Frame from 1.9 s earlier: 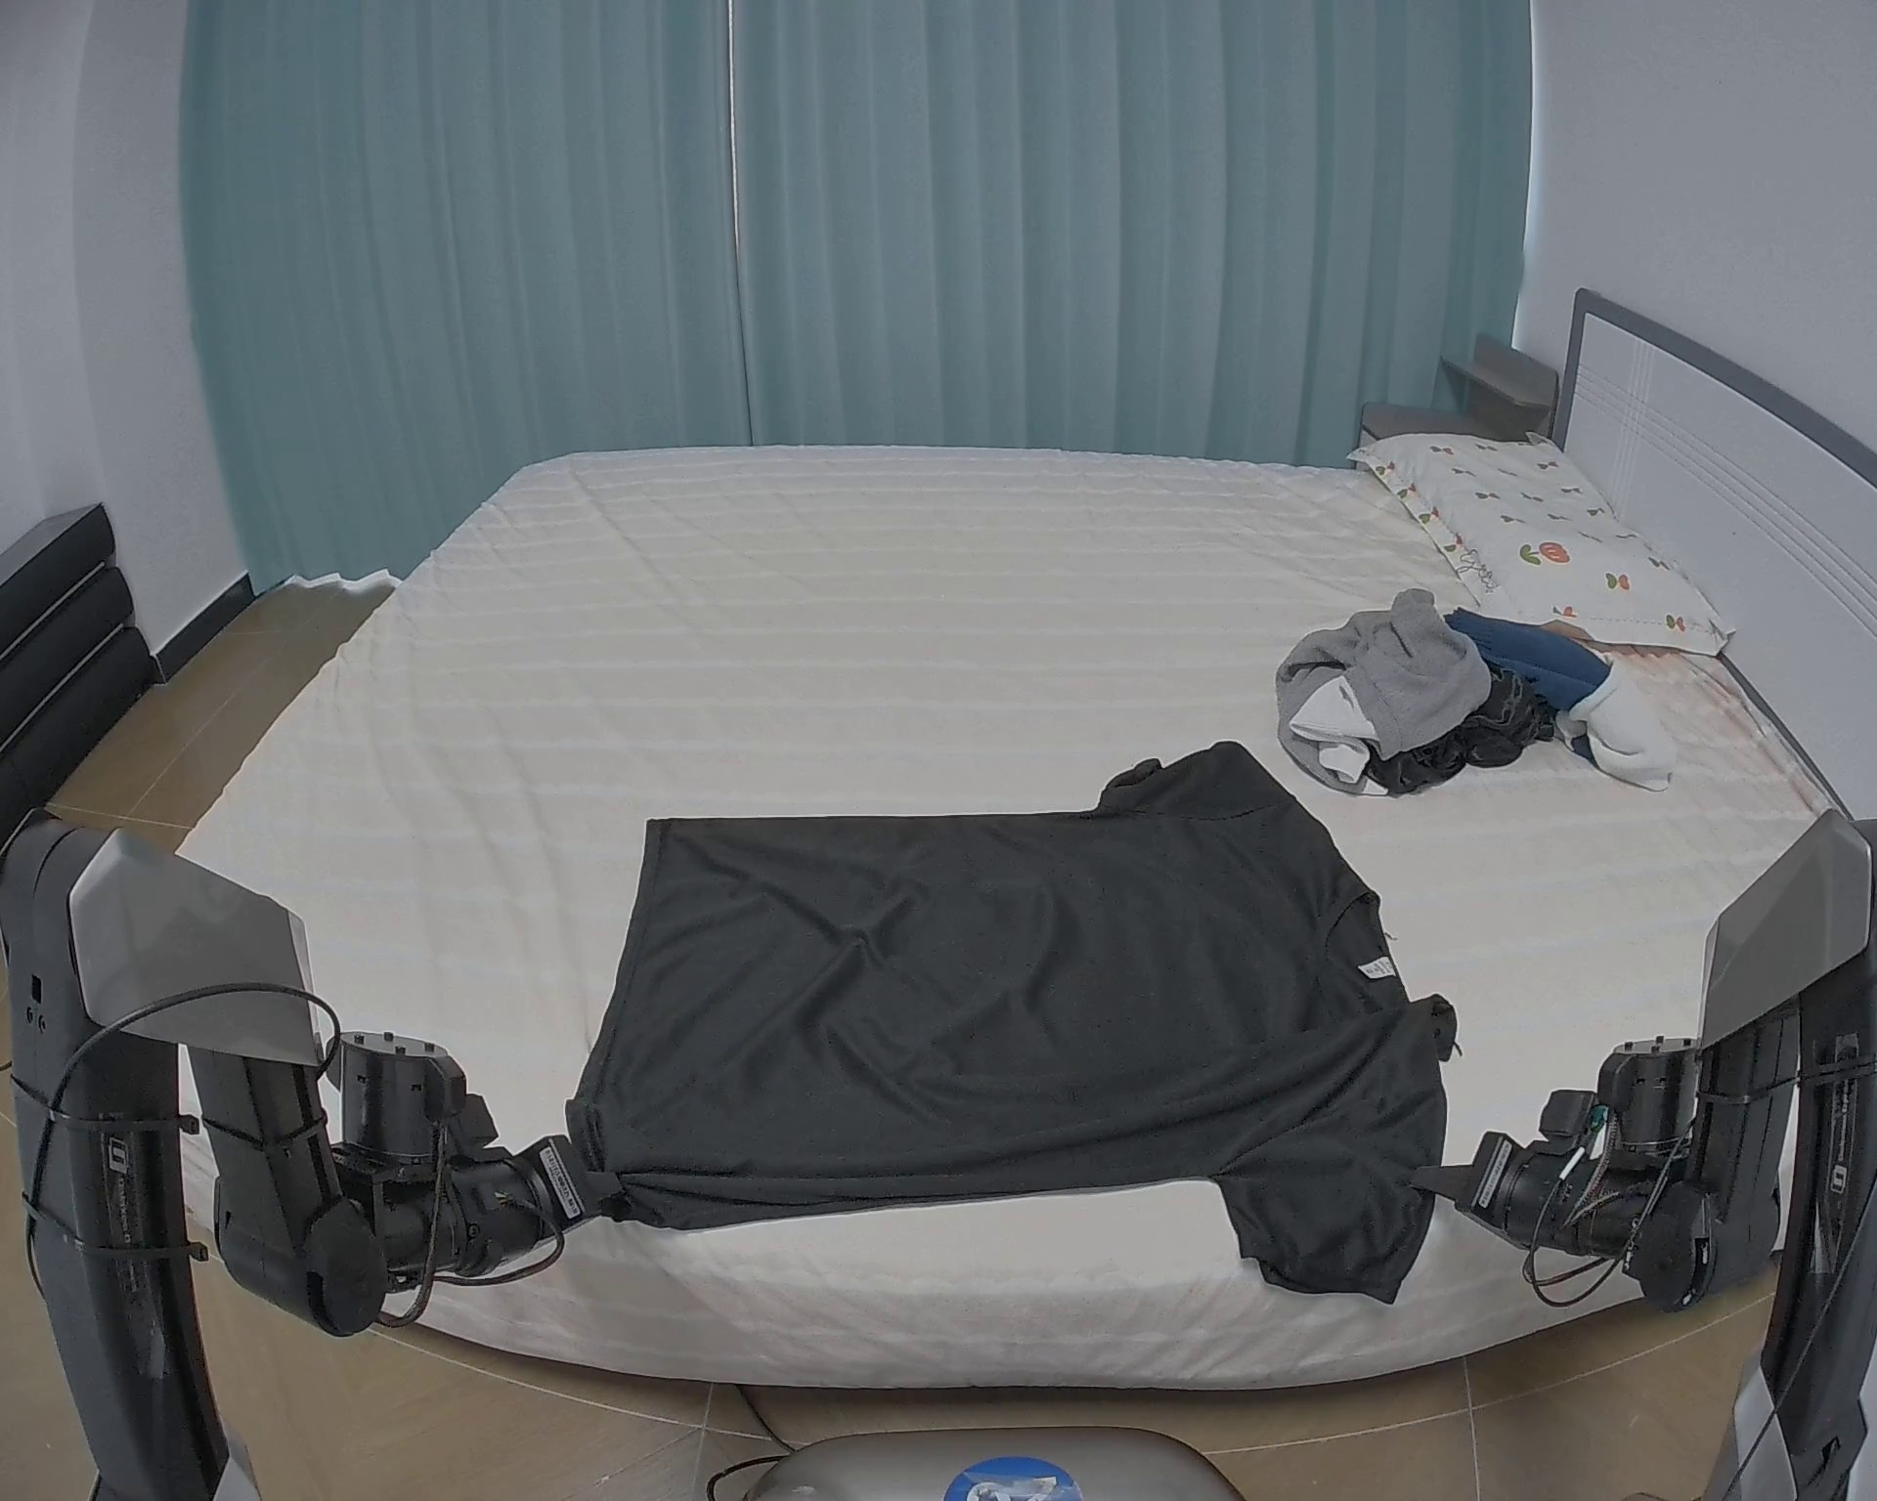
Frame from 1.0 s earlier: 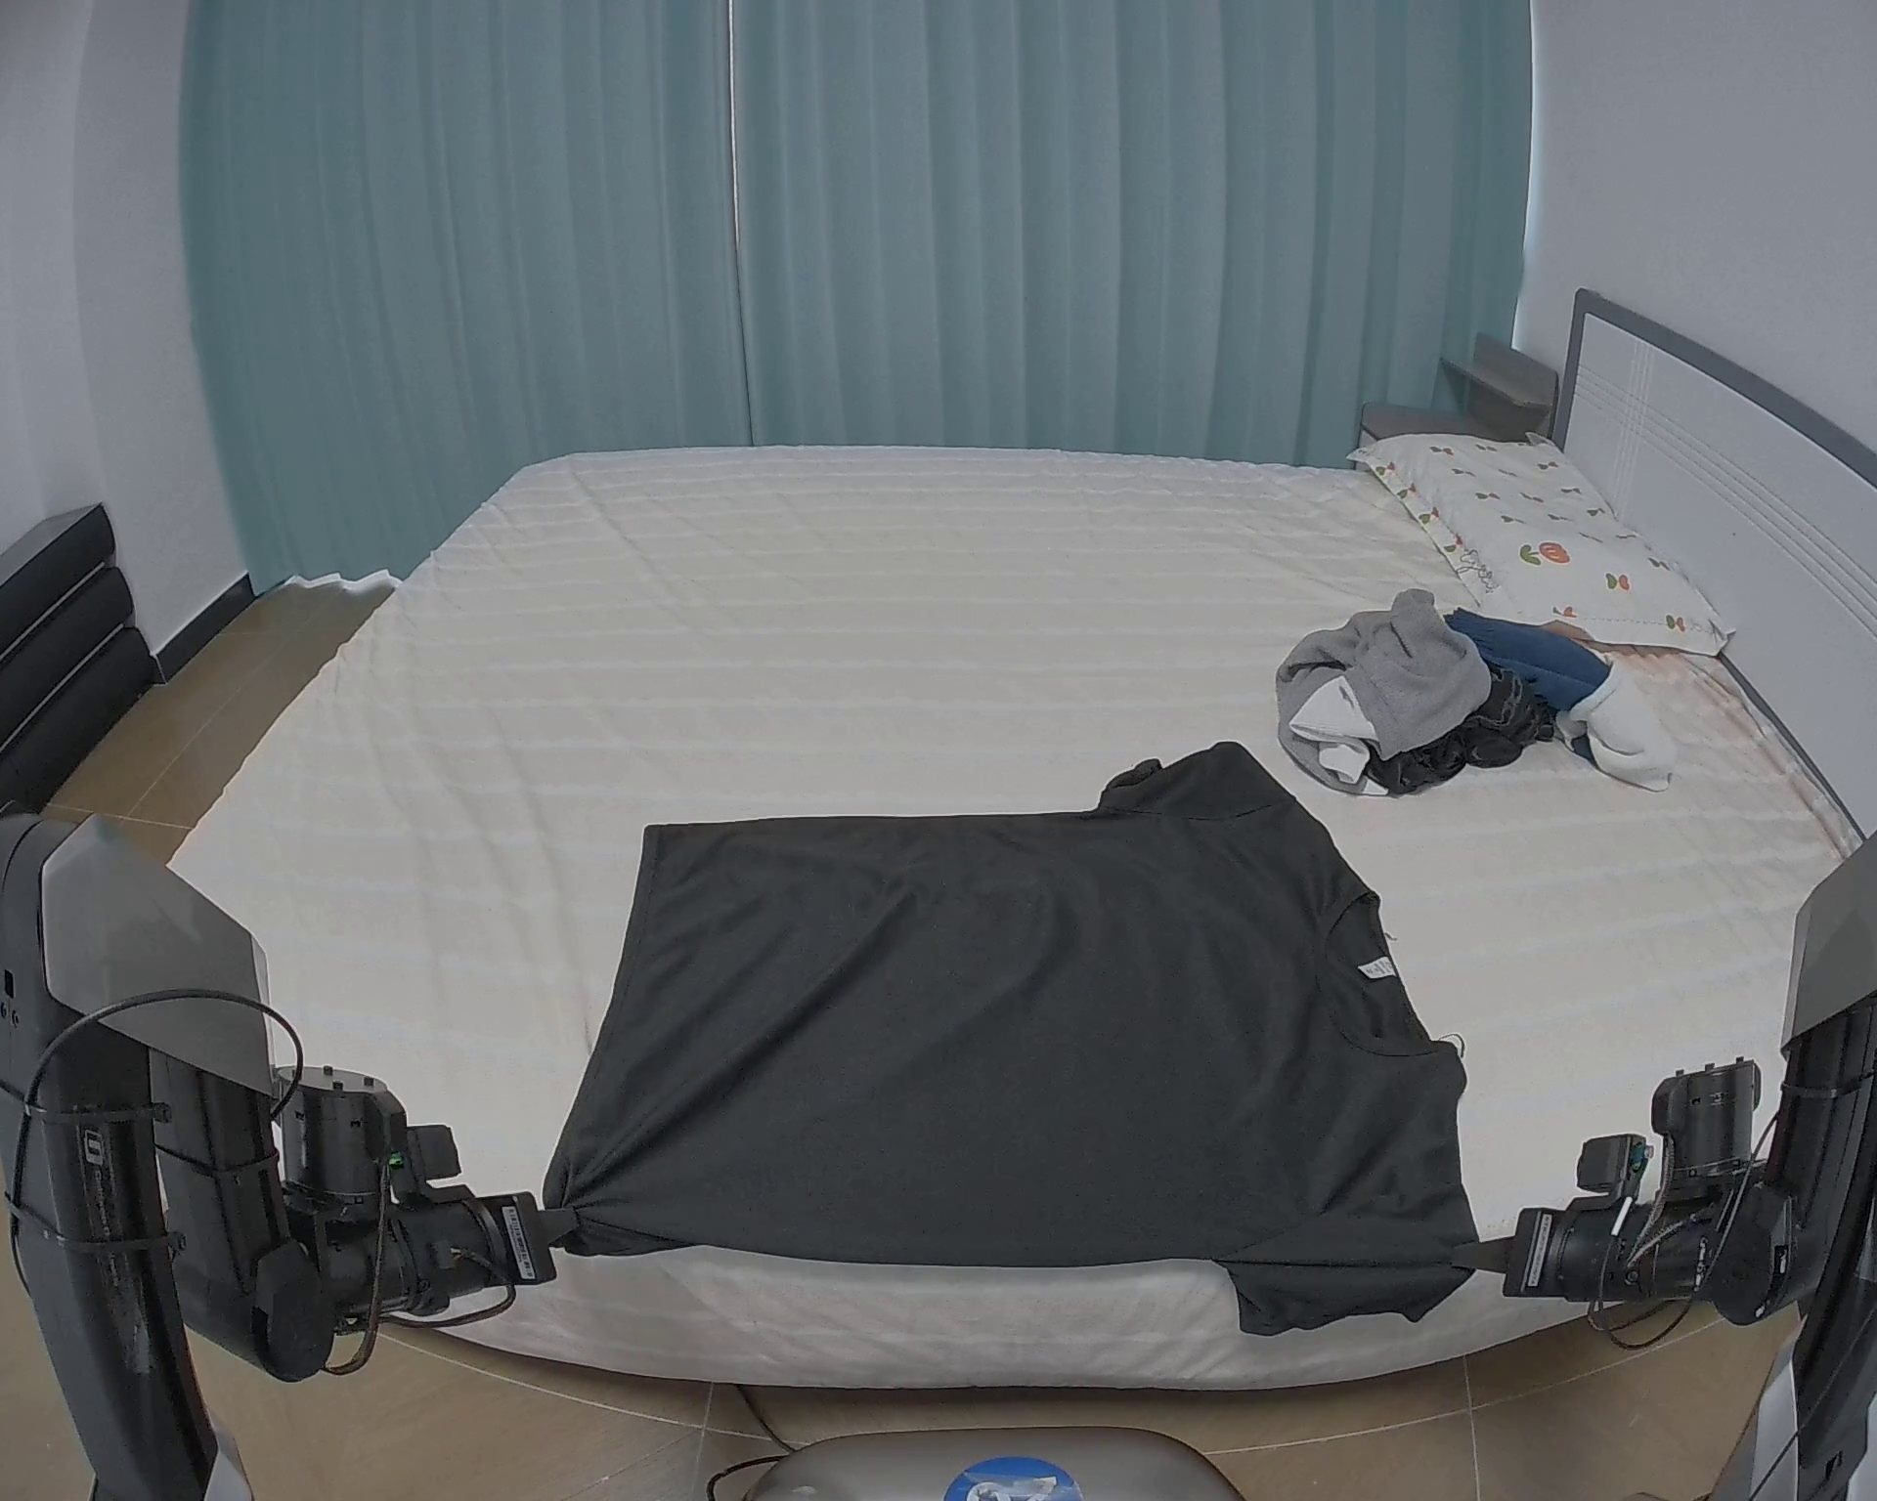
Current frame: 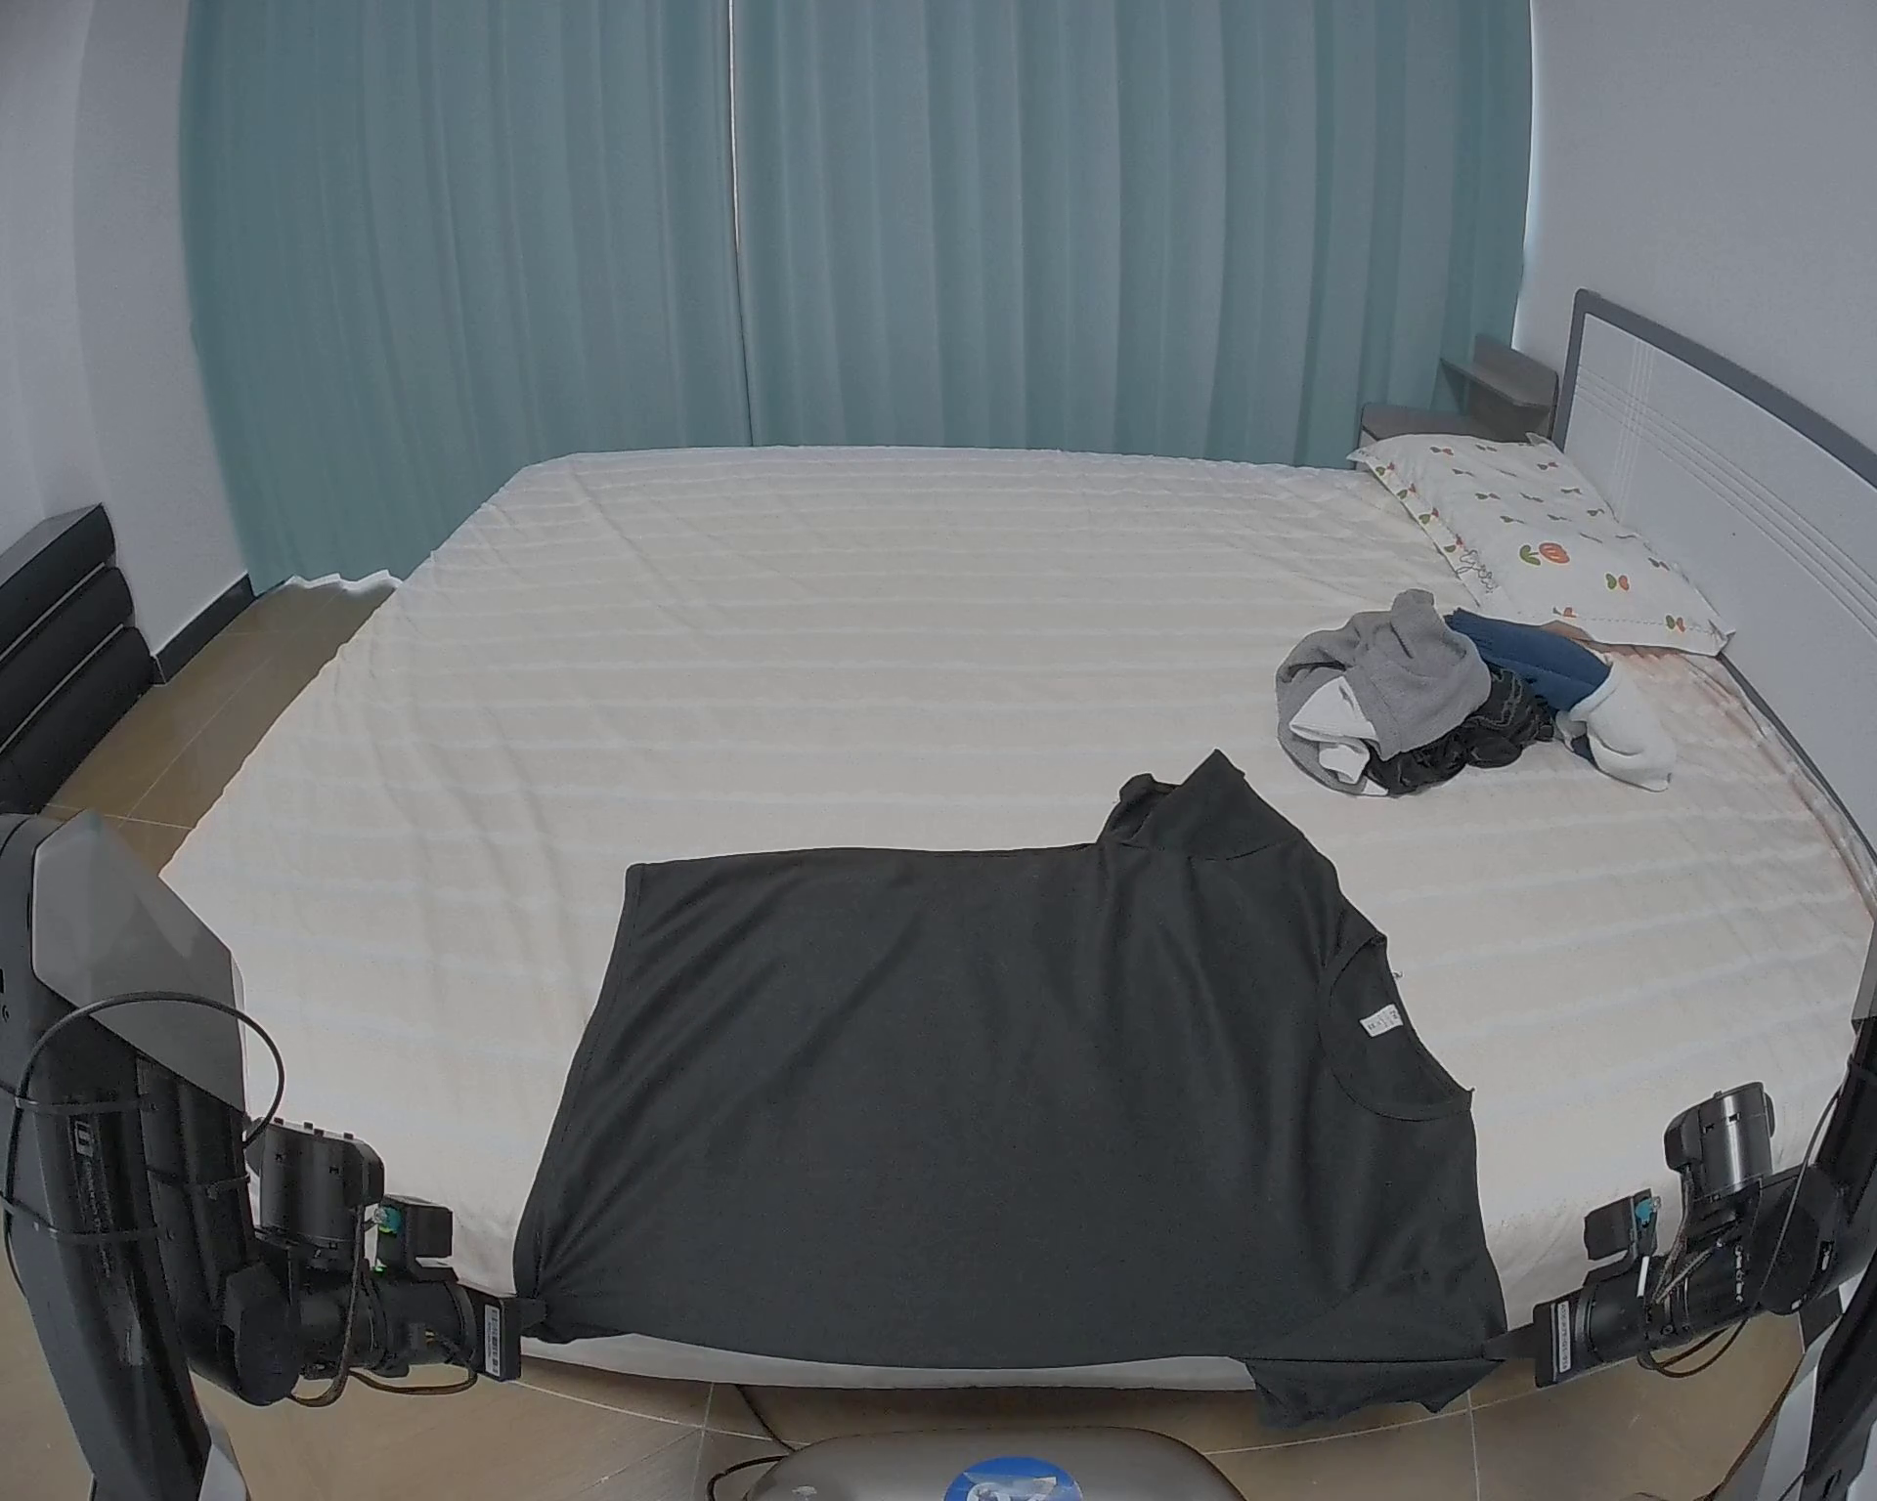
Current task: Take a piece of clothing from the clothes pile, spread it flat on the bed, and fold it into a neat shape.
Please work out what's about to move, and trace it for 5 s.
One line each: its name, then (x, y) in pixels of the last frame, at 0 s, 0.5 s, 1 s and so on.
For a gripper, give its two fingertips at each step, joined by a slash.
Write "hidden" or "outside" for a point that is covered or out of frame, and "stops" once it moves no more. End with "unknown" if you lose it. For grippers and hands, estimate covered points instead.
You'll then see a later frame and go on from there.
black T-shirt: (1029, 1105) (1031, 1112) (1037, 1072) (1040, 1042) (1036, 1034) (1034, 1031) (1032, 1029) (1032, 1037) (1033, 1053) stops
robot's left gripper: (530, 1302)/(537, 1304) (521, 1324)/(527, 1327) (533, 1189)/(538, 1186) (546, 1092)/(551, 1088) (568, 1072)/(572, 1067) (598, 1068)/(602, 1063) (576, 1109)/(641, 1019) (539, 1058)/(577, 943) (538, 1058)/(579, 943) (534, 1117)/(622, 1040) (561, 1133)/(654, 1062)
robot's right gripper: (1492, 1337)/(1497, 1335) (1501, 1334)/(1506, 1332) (1498, 1197)/(1503, 1197) (1473, 1075)/(1477, 1076) (1445, 1024)/(1450, 1027) (1417, 997)/(1421, 1000) (1389, 935)/(1436, 1012) (1403, 938)/(1434, 1033) (1398, 947)/(1426, 1043) (1391, 961)/(1421, 1056) (1388, 964)/(1418, 1056)

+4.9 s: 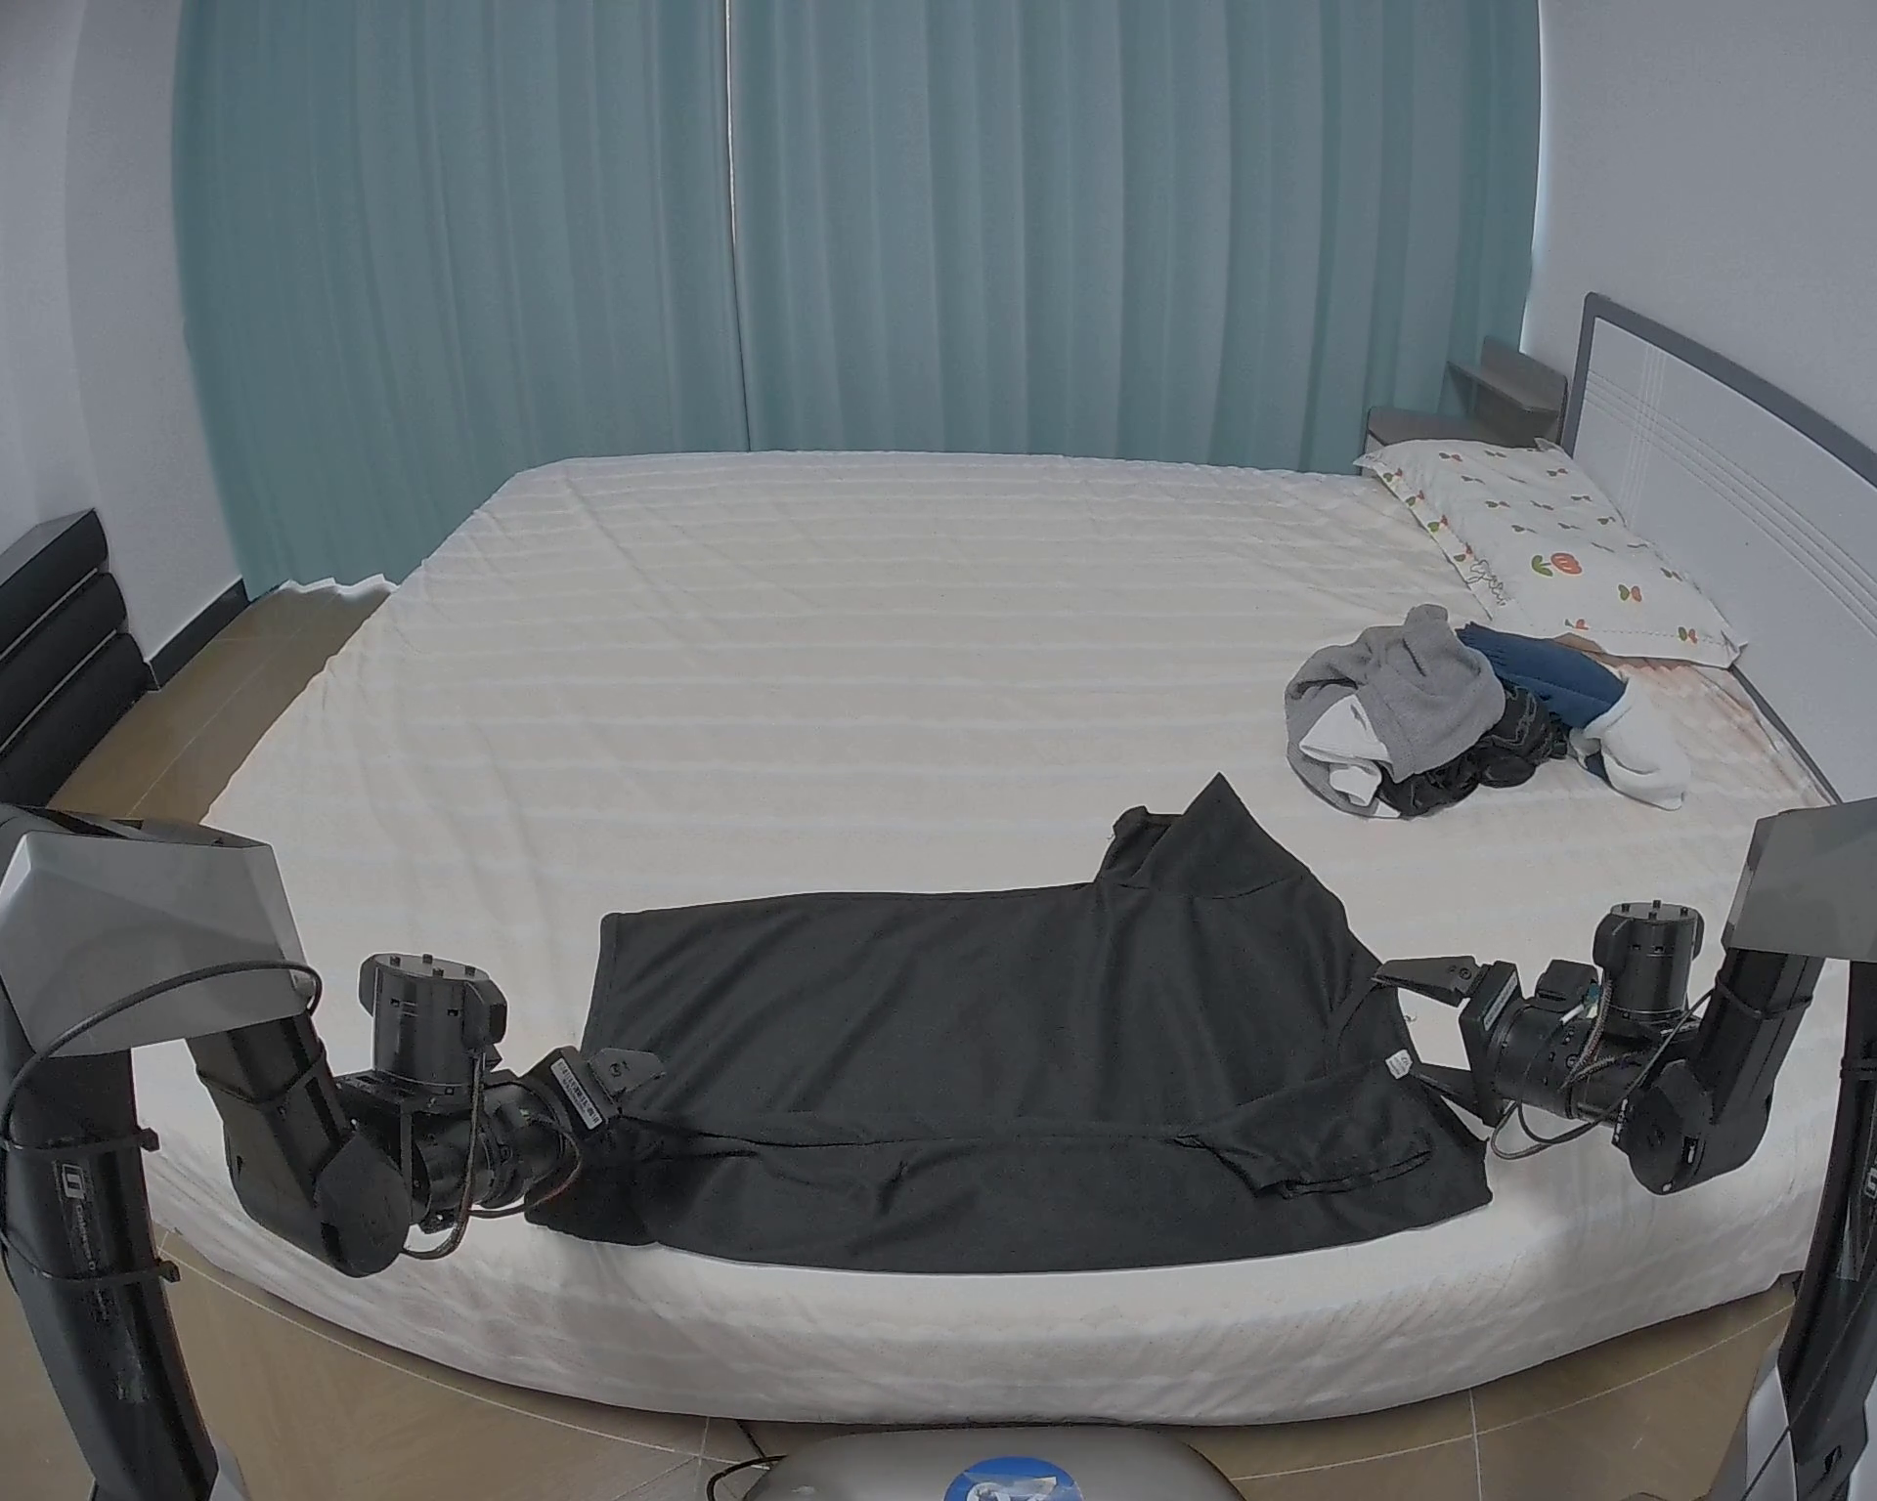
robot's left gripper: (561, 1135)/(655, 1064) (576, 1092)/(581, 1088) (549, 1068)/(553, 1063) (551, 1071)/(555, 1066) (555, 1074)/(559, 1069) (555, 1073)/(559, 1068) (555, 1073)/(559, 1068) (549, 1068)/(553, 1063) (548, 1060)/(552, 1055) (518, 1112)/(522, 1107) (502, 1172)/(506, 1167)
robot's right gripper: (1389, 961)/(1419, 1054) (1387, 970)/(1417, 1063) (1393, 968)/(1430, 1049) (1390, 999)/(1443, 1057) (1334, 1028)/(1396, 1073) (1335, 1019)/(1397, 1063) (1362, 1054)/(1367, 1057) (1409, 1043)/(1412, 1046) (1474, 1021)/(1476, 1024) (1529, 1052)/(1532, 1055) (1549, 1125)/(1551, 1128)

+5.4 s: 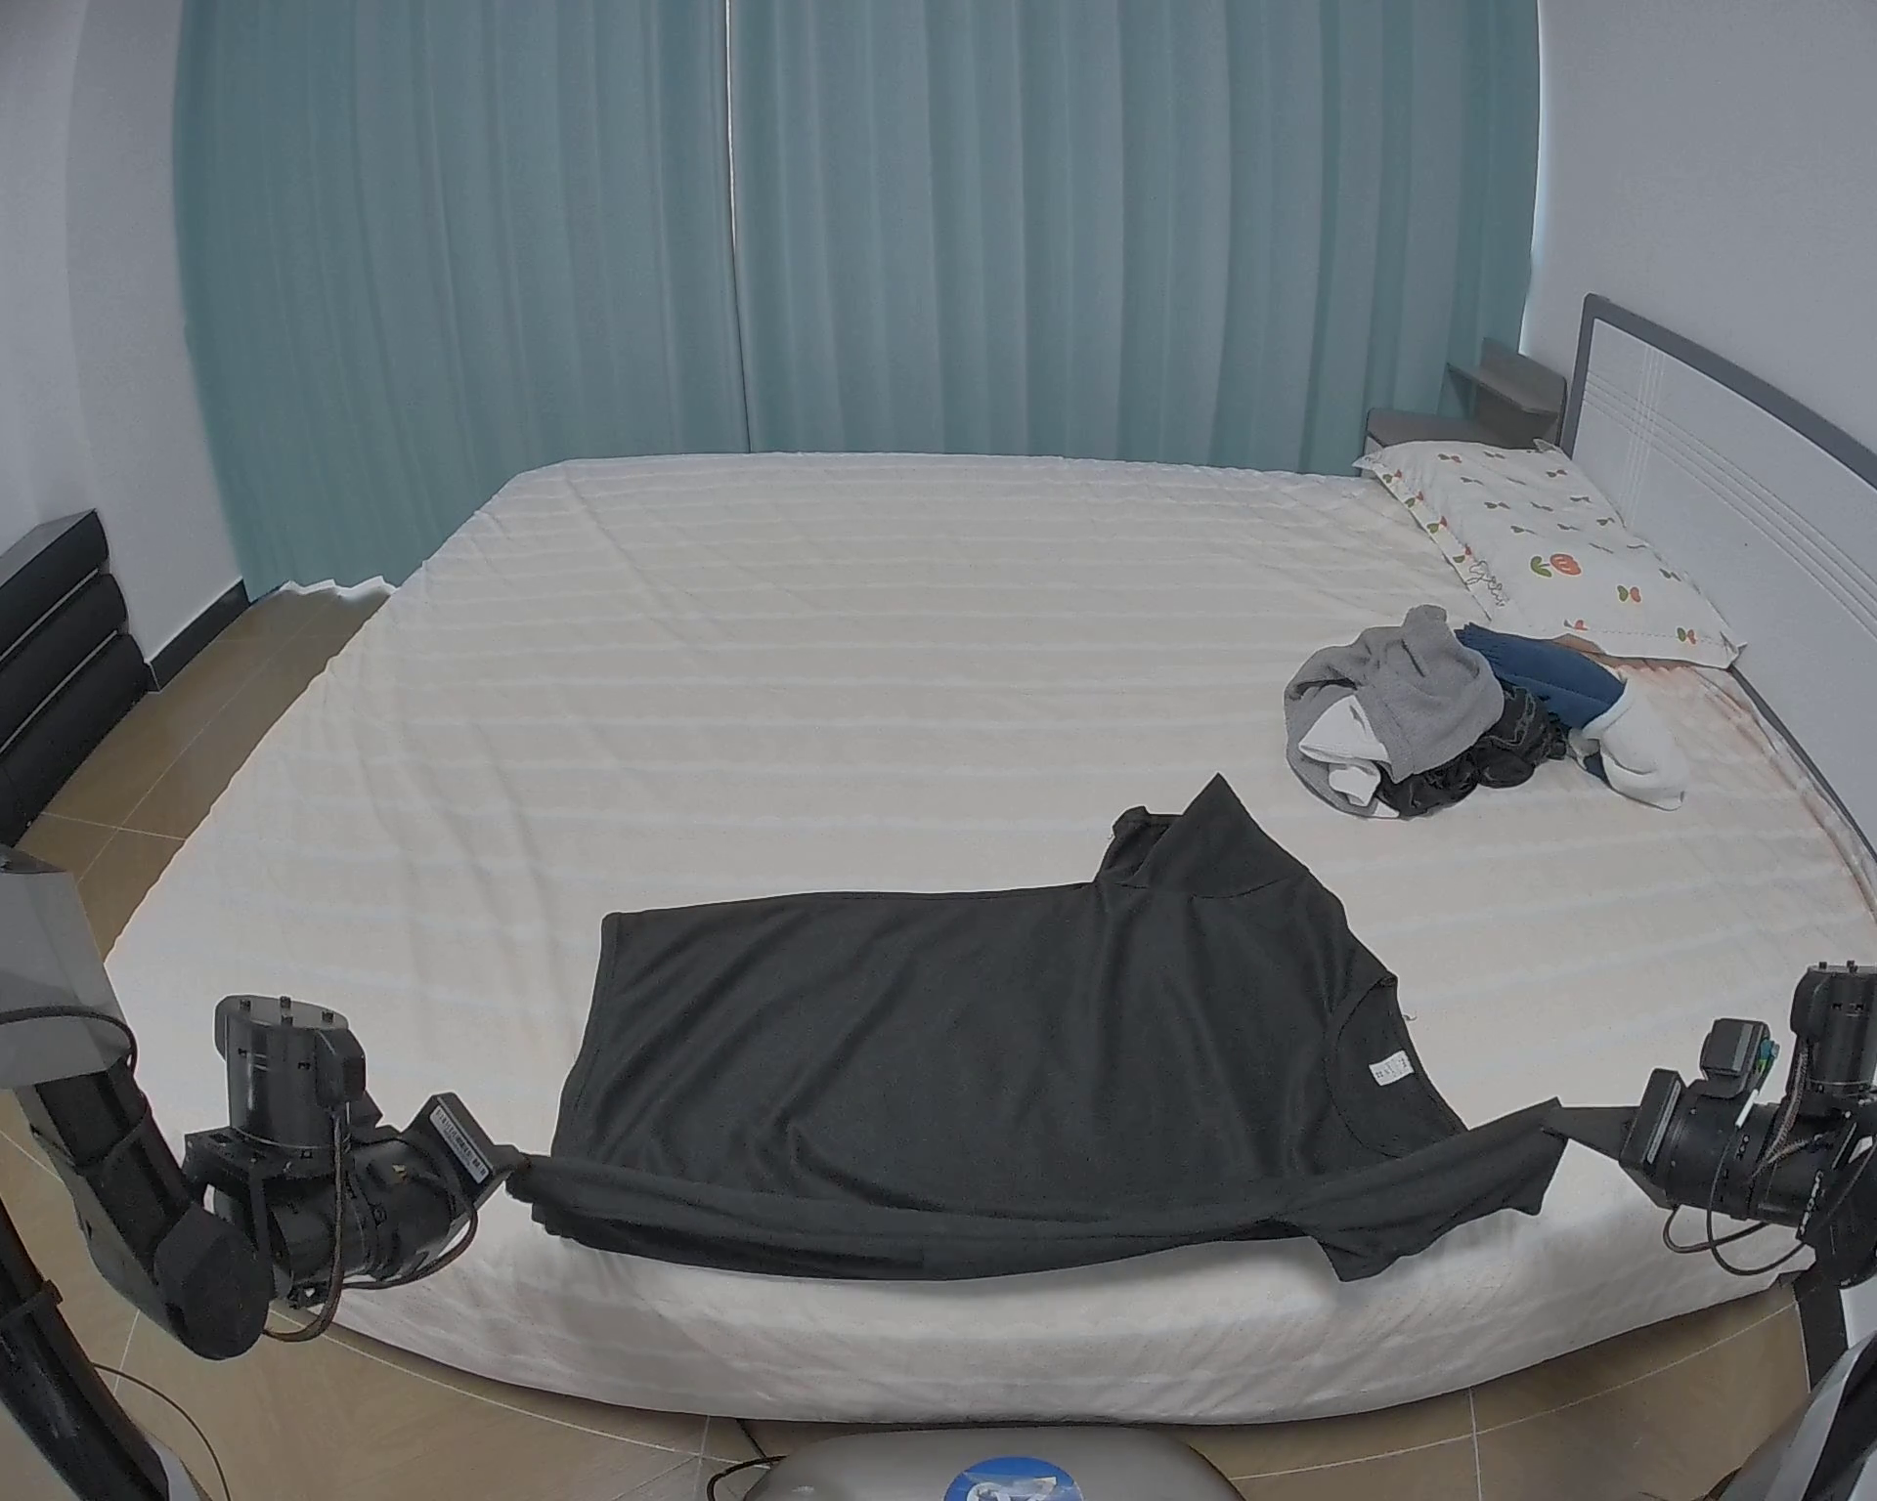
black T-shirt: (1047, 1070) (1041, 1055) (1035, 1049) (1035, 1049) (1035, 1049) (1036, 1074) (1038, 1126) stops
robot's left gripper: (512, 1163)/(517, 1158) (559, 1077)/(563, 1071) (578, 1076)/(582, 1071) (584, 1074)/(588, 1068) (547, 1113)/(612, 1015) (532, 1085)/(582, 973) (535, 1081)/(585, 969) (541, 1011)/(602, 910) (565, 973)/(645, 894) (567, 1002)/(648, 930) (618, 970)/(622, 966)
robot's right gripper: (1556, 1109)/(1559, 1111) (1487, 1023)/(1490, 1025) (1424, 1008)/(1427, 1011) (1408, 1019)/(1413, 1024) (1398, 951)/(1437, 1032) (1405, 942)/(1434, 1038) (1389, 959)/(1419, 1052) (1382, 973)/(1413, 1065) (1371, 982)/(1404, 1072) stops

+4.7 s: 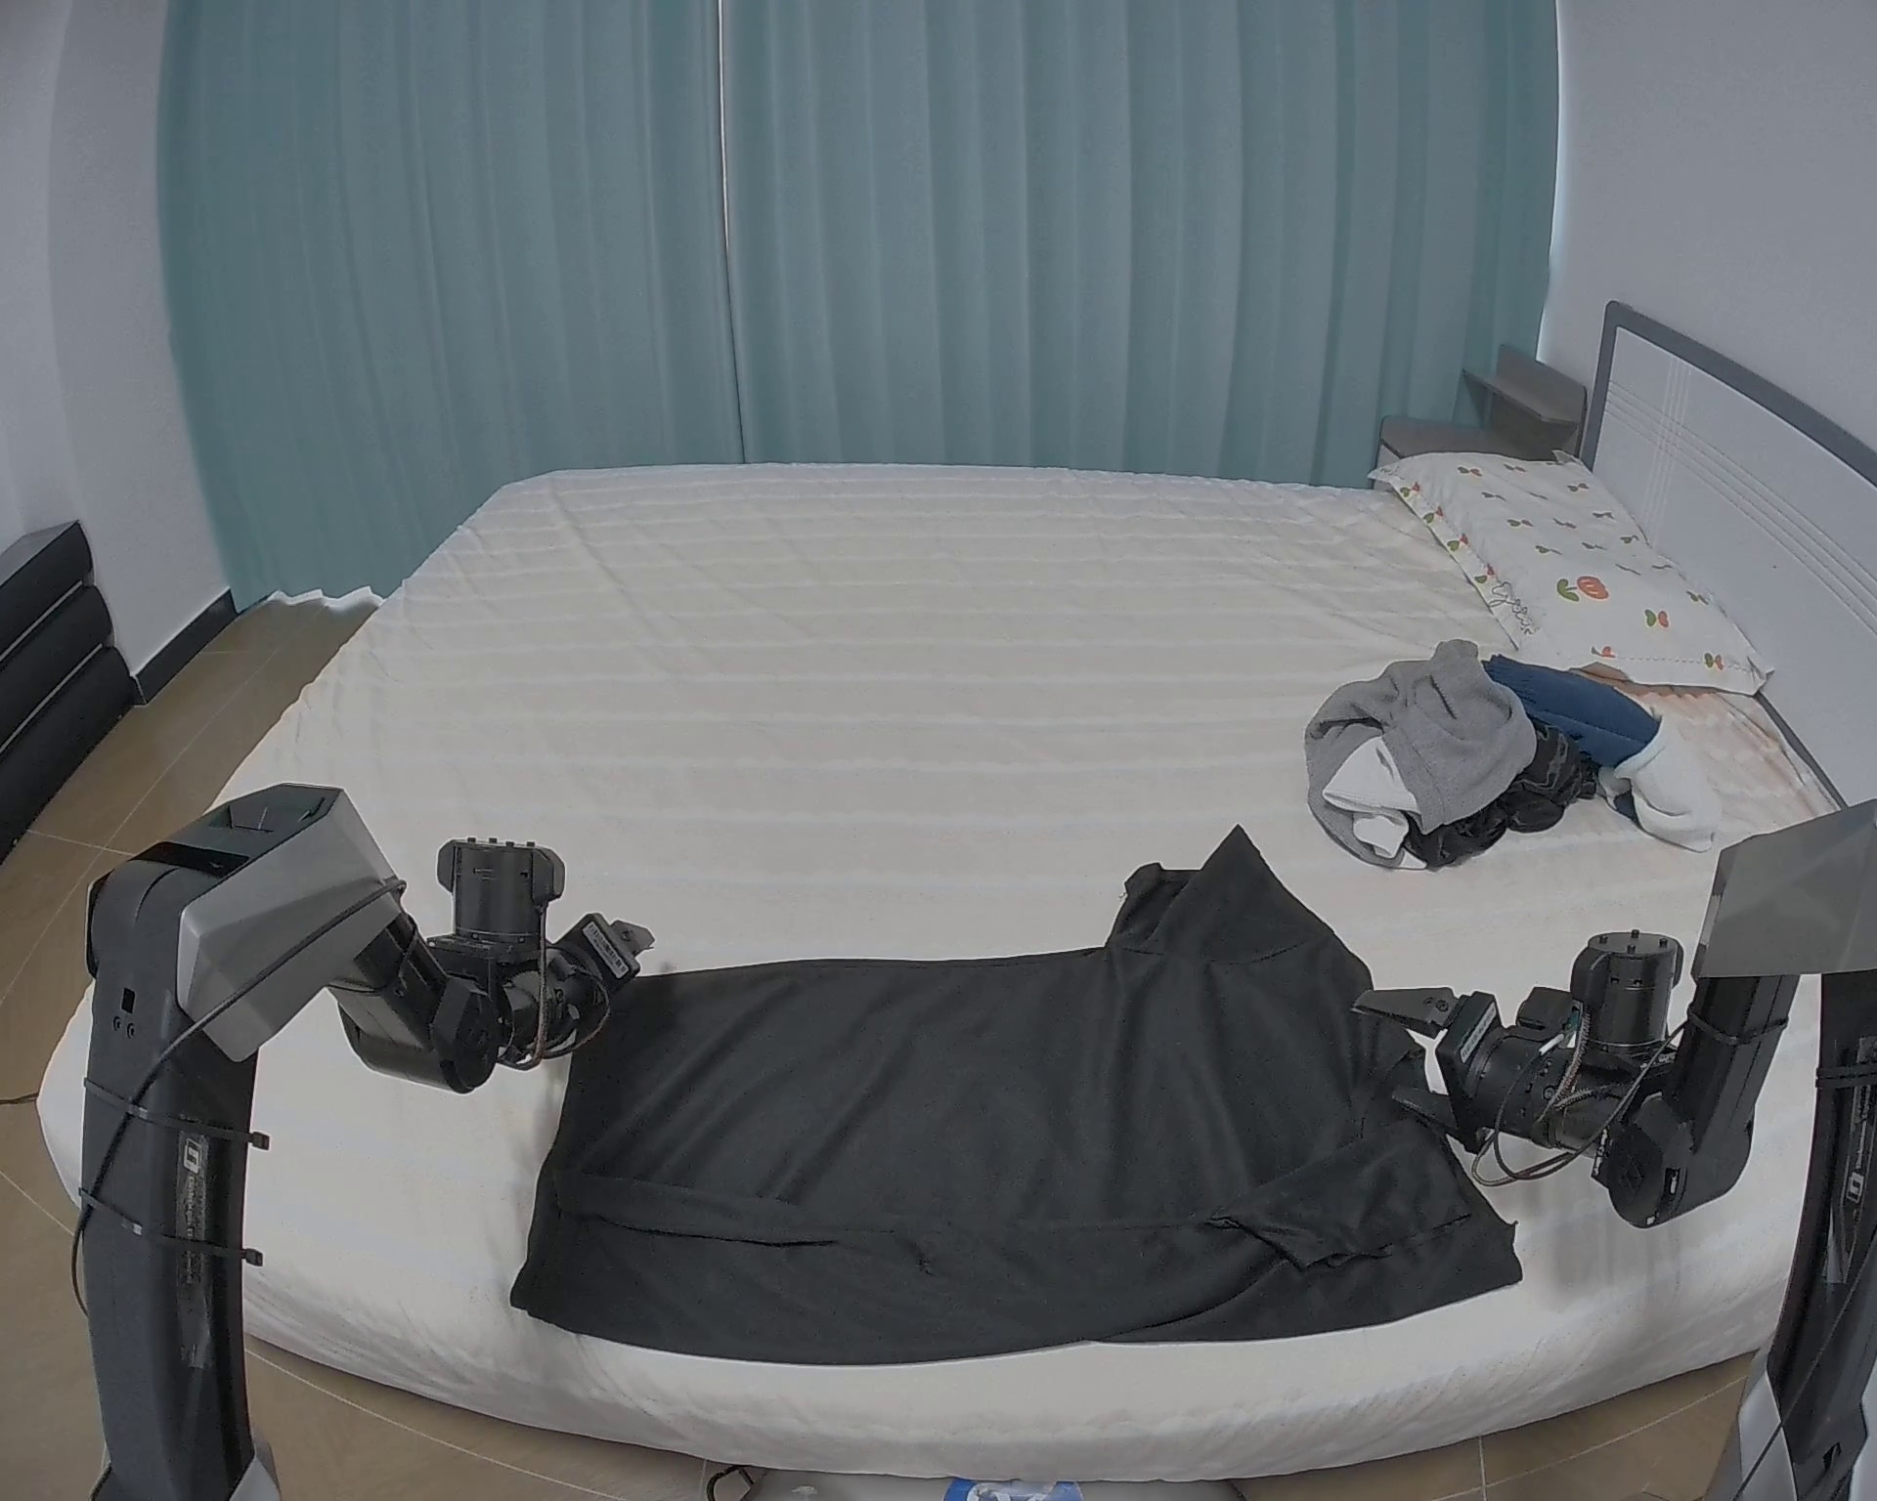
black T-shirt: (1038, 1137) (1035, 1135) (1032, 1135) (1032, 1135) (1032, 1135) (1029, 1127) (1021, 1114) (1016, 1116) (1015, 1132) (1019, 1171) (1035, 1191)
robot's left gripper: (581, 1000)/(650, 939) (597, 957)/(601, 952) (589, 953)/(594, 948) (589, 964)/(593, 958) (588, 965)/(592, 960) (583, 948)/(587, 943) (558, 916)/(561, 910) (552, 914)/(555, 908) (531, 922)/(536, 916) (529, 1018)/(534, 1013) (558, 1129)/(563, 1125)
robot's right gripper: (1366, 991)/(1400, 1080) (1362, 966)/(1397, 1052) (1333, 847)/(1388, 918) (1274, 862)/(1349, 914) (1295, 890)/(1316, 905) (1323, 869)/(1326, 873) (1341, 842)/(1344, 845) (1346, 865)/(1349, 868) (1371, 878)/(1374, 881) (1405, 985)/(1409, 988) (1401, 1083)/(1404, 1084)

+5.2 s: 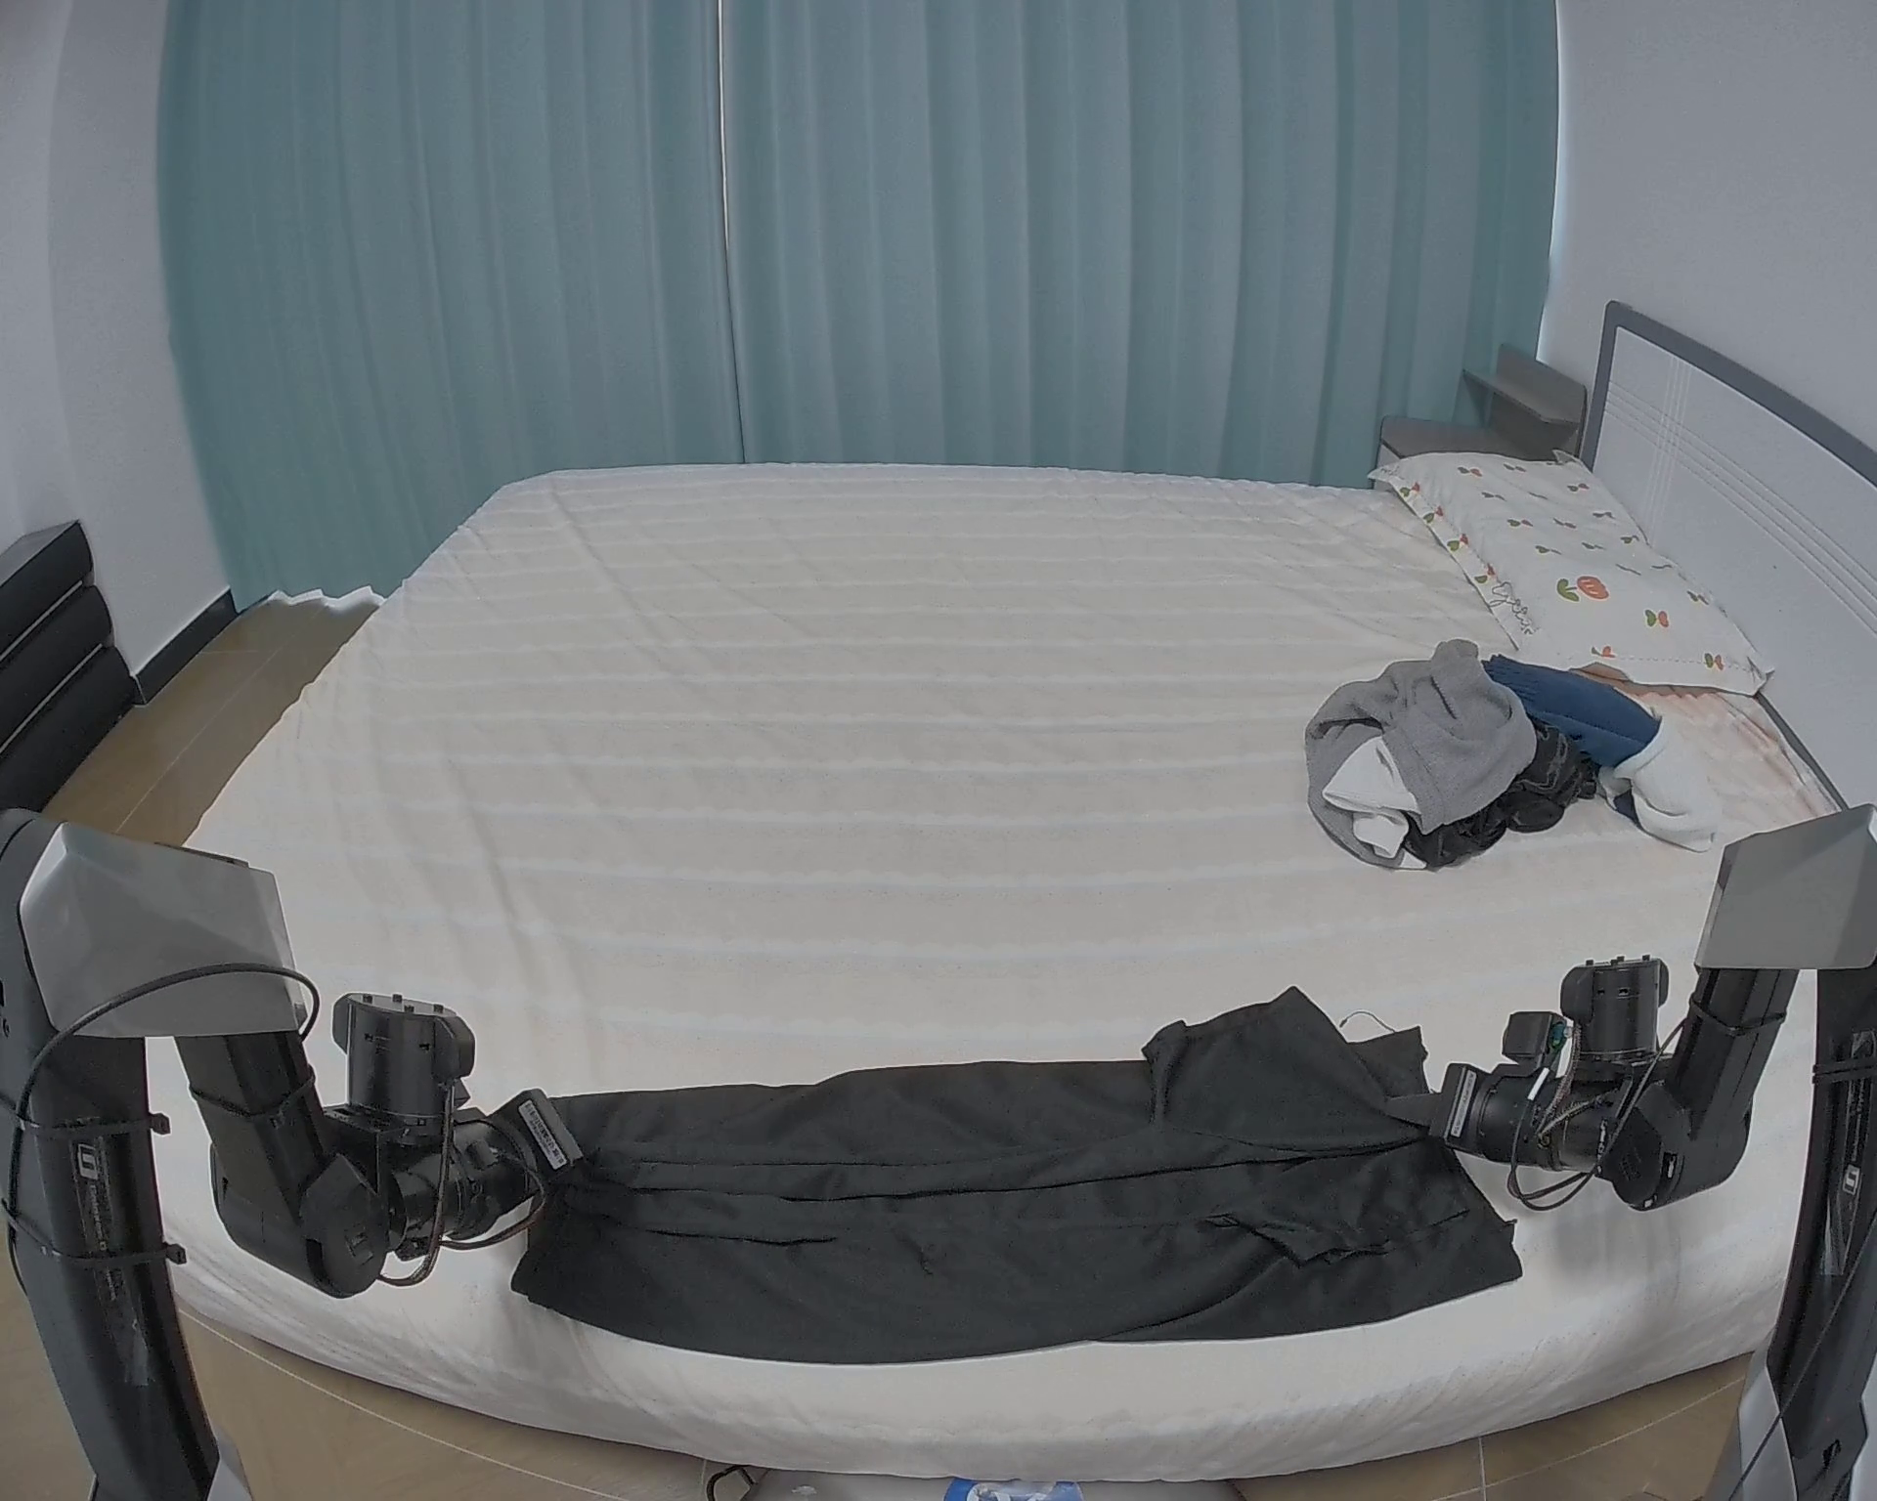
robot's left gripper: (562, 1144)/(571, 1139) (503, 1161)/(596, 1095) (528, 1067)/(615, 992) (552, 1095)/(638, 1025) (572, 1068)/(576, 1064) (541, 1043)/(545, 1038) (548, 1092)/(625, 1008) (565, 1100)/(629, 1047) (562, 1068)/(566, 1064) (553, 1046)/(559, 1039) (555, 1105)/(642, 1038)
robot's right gripper: (1396, 1094)/(1402, 1096) (1385, 1006)/(1446, 1059) (1376, 940)/(1426, 1014) (1365, 955)/(1414, 1029) (1372, 955)/(1424, 1029) (1375, 952)/(1428, 1027) (1371, 957)/(1424, 1031) (1369, 959)/(1423, 1033) (1379, 944)/(1432, 1018) stops

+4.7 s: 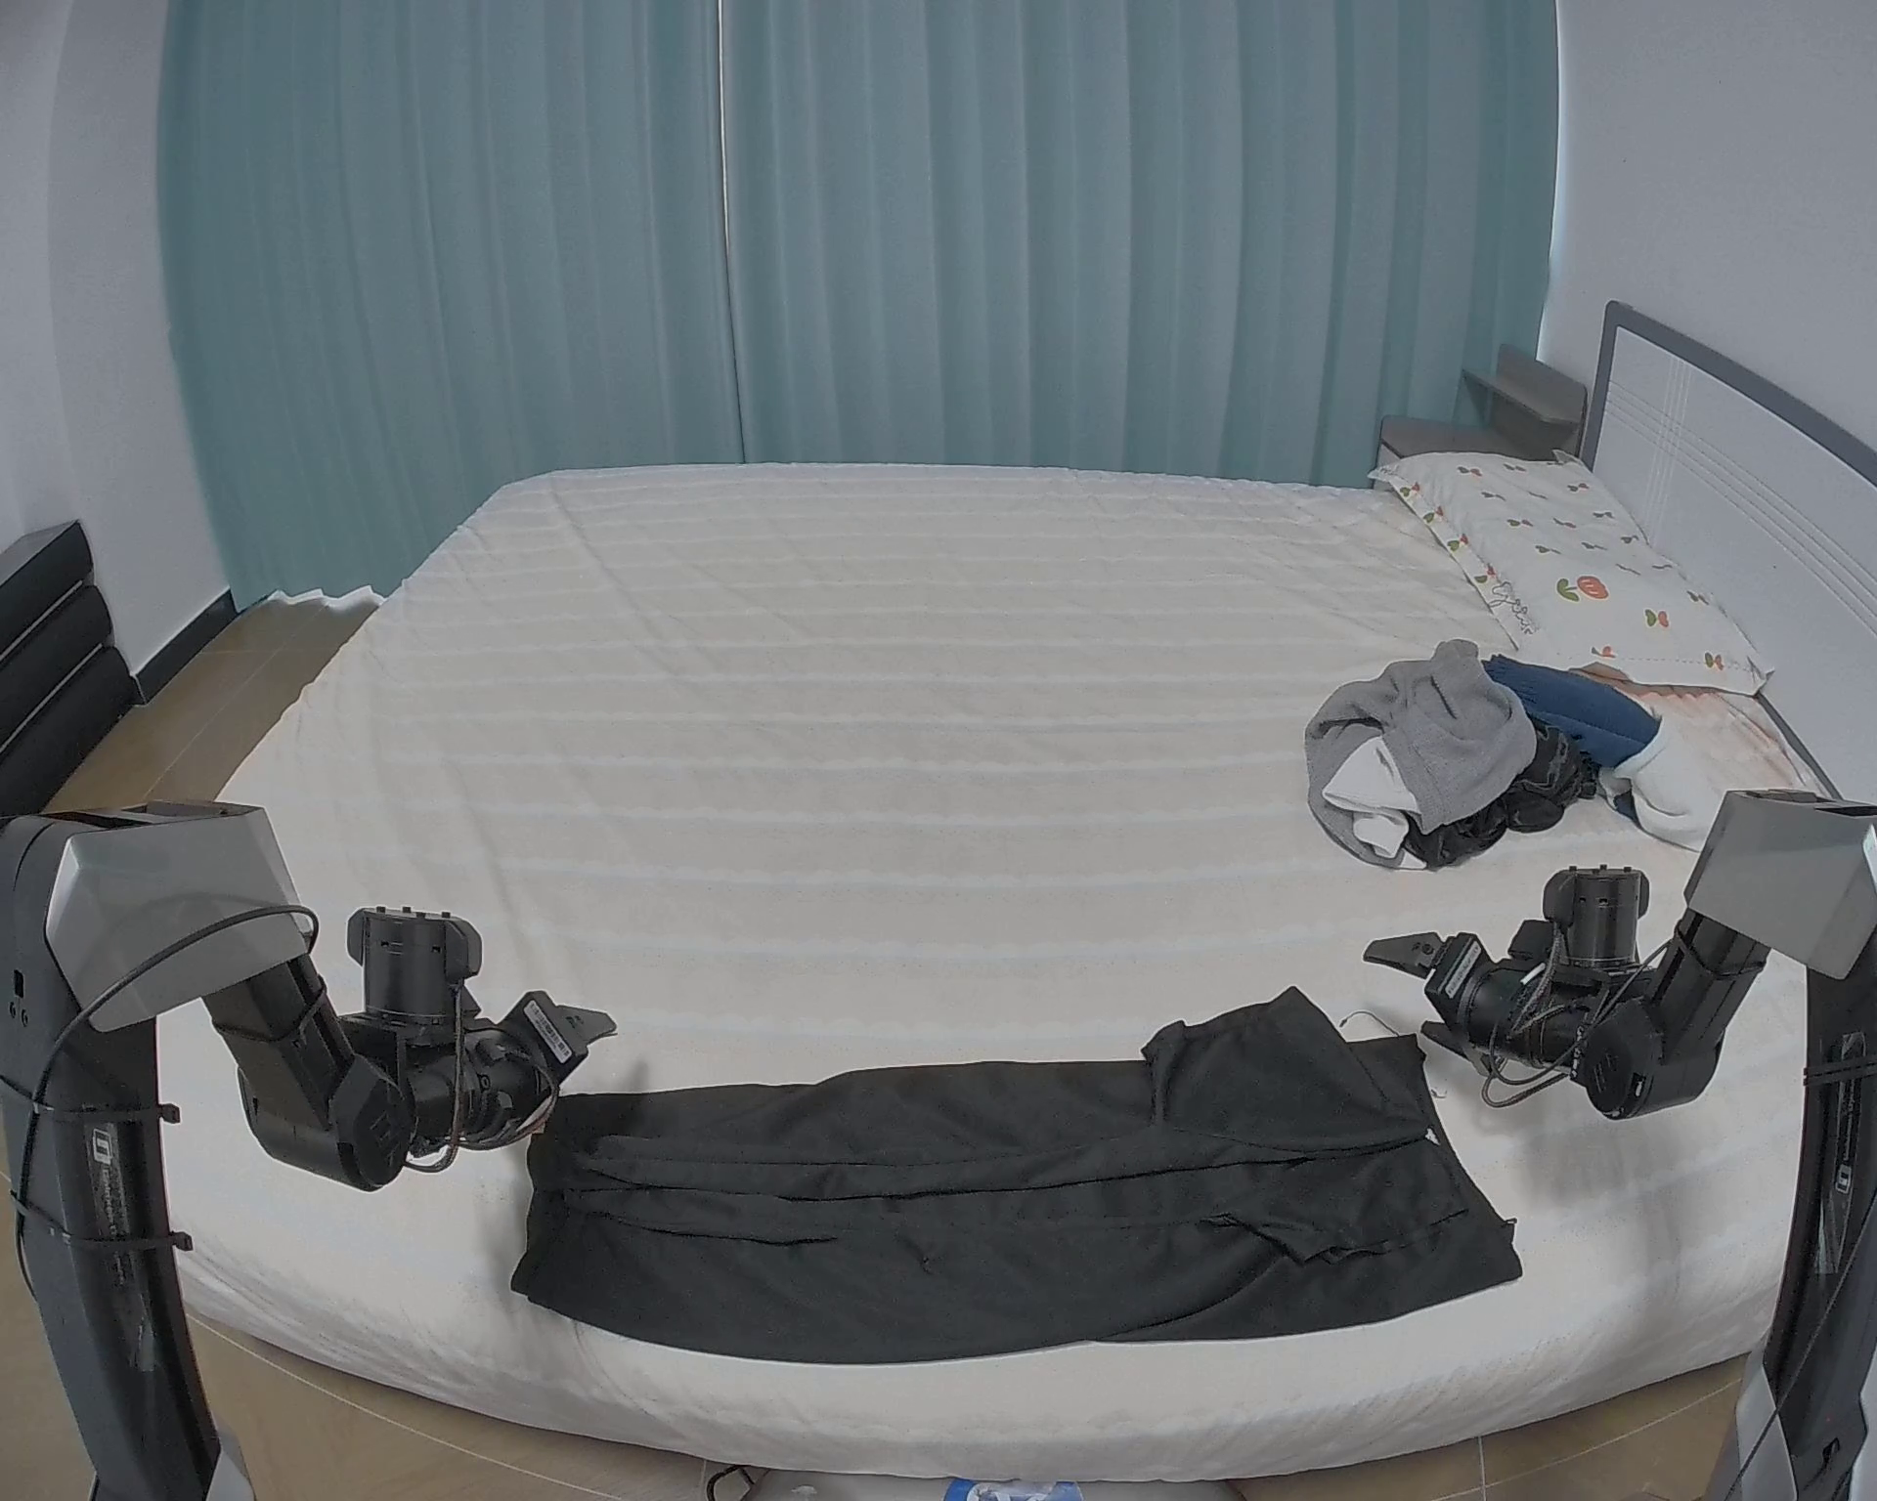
black T-shirt: (1035, 1193) (1033, 1190) (1031, 1186) (1029, 1181) (1029, 1181) (1029, 1181) (1028, 1164) (1027, 1149) (1029, 1149) (1029, 1143) (1029, 1126)
robot's left gripper: (553, 1079)/(607, 1024) (568, 1103)/(637, 1059) (566, 1071)/(570, 1068) (548, 1041)/(553, 1037) (550, 1048)/(554, 1043) (551, 1058)/(556, 1054) (551, 1054)/(556, 1050) (545, 1010)/(549, 1005) (519, 1049)/(585, 974) (498, 1049)/(565, 957) (509, 1165)/(584, 1076)
robot's right gripper: (1377, 941)/(1430, 1015) (1374, 943)/(1428, 1017) (1375, 941)/(1429, 1015) (1377, 933)/(1430, 1008) (1373, 944)/(1428, 1017) (1358, 984)/(1417, 1052) (1402, 1000)/(1407, 1006) (1425, 969)/(1430, 975) (1405, 926)/(1454, 1001) (1423, 947)/(1470, 1035) (1447, 994)/(1482, 1092)

